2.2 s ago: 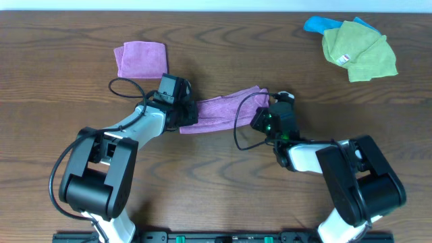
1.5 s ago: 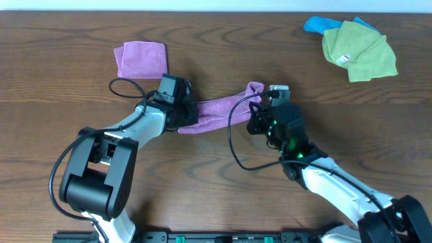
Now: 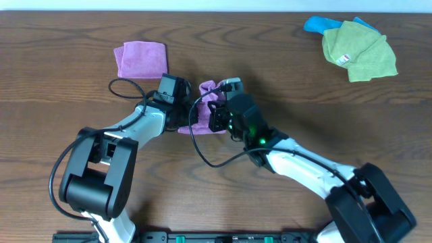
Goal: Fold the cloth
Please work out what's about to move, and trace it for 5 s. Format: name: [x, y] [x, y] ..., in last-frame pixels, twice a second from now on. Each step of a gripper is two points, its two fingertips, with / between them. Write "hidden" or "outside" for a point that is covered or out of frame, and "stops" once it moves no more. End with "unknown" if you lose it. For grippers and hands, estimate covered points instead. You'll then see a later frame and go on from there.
purple cloth with white tag: [204, 113] [201, 112] [191, 114] [183, 115] [182, 116] [179, 116] [176, 116] [173, 118] [171, 121] [171, 123] [170, 125]
robot's left gripper: [195, 116]/[196, 116] [192, 115]/[193, 115] [175, 115]/[175, 114] [163, 118]/[163, 117] [158, 121]/[159, 121] [159, 123]/[160, 122] [160, 123]/[160, 122] [150, 121]/[151, 120] [137, 121]/[138, 120] [131, 122]/[131, 122] [119, 119]/[123, 117]
robot's right gripper: [209, 103]/[209, 103] [206, 102]/[206, 102] [203, 103]/[203, 103] [195, 101]/[195, 101] [195, 101]/[195, 101] [183, 101]/[183, 101] [172, 105]/[172, 105] [173, 108]/[173, 108] [163, 123]/[164, 123] [148, 137]/[162, 131] [141, 150]/[160, 140]

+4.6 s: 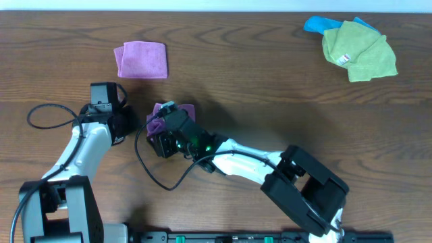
purple cloth with white tag: [171, 124] [170, 125] [170, 126] [171, 126] [171, 126] [172, 126] [172, 126] [172, 126] [179, 124] [185, 122] [182, 100]
robot's left gripper: [130, 122]/[131, 122] [117, 118]/[123, 115] [106, 119]/[128, 106] [115, 120]/[140, 105] [128, 124]/[150, 110] [135, 141]/[156, 127] [141, 139]/[159, 123] [146, 137]/[161, 120] [156, 131]/[172, 116] [167, 122]/[171, 118] [173, 118]/[173, 118]
robot's right gripper: [146, 140]/[161, 133] [139, 153]/[163, 140] [145, 132]/[171, 121] [196, 126]/[226, 115] [258, 148]/[292, 137] [279, 174]/[312, 169] stops

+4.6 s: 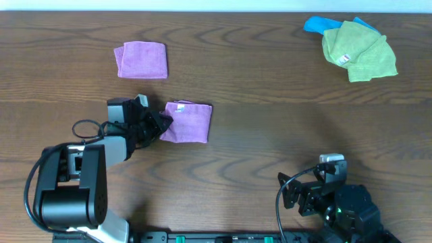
purple cloth with white tag: [186, 122] [181, 94] [175, 67] [159, 38] [149, 39] [145, 54] [142, 55] [139, 54] [143, 57] stops
robot's left gripper: [169, 122]/[171, 120] [175, 116]/[175, 116] [173, 64]/[173, 64] [146, 30]/[146, 30] [137, 33]/[137, 33] [131, 50]/[131, 50] [122, 55]/[123, 54] [125, 53]/[126, 52] [118, 61]/[129, 52] [104, 64]/[124, 48] [91, 66]/[117, 52]

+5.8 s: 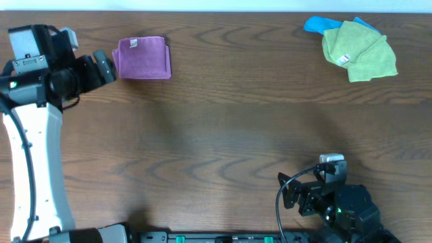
robot's left gripper: [81, 80]/[113, 67] [85, 116]/[121, 109] [99, 134]/[134, 133] [120, 158]/[153, 163] [116, 167]/[149, 170] [110, 174]/[143, 173] stops
robot's right gripper: [280, 175]/[312, 170] [280, 175]/[312, 170] [280, 175]/[312, 170] [280, 175]/[312, 170] [280, 175]/[312, 170] [280, 175]/[312, 170] [280, 175]/[312, 170] [280, 175]/[312, 170] [296, 165]/[331, 166] [300, 170]/[335, 171] [297, 173]/[331, 171]

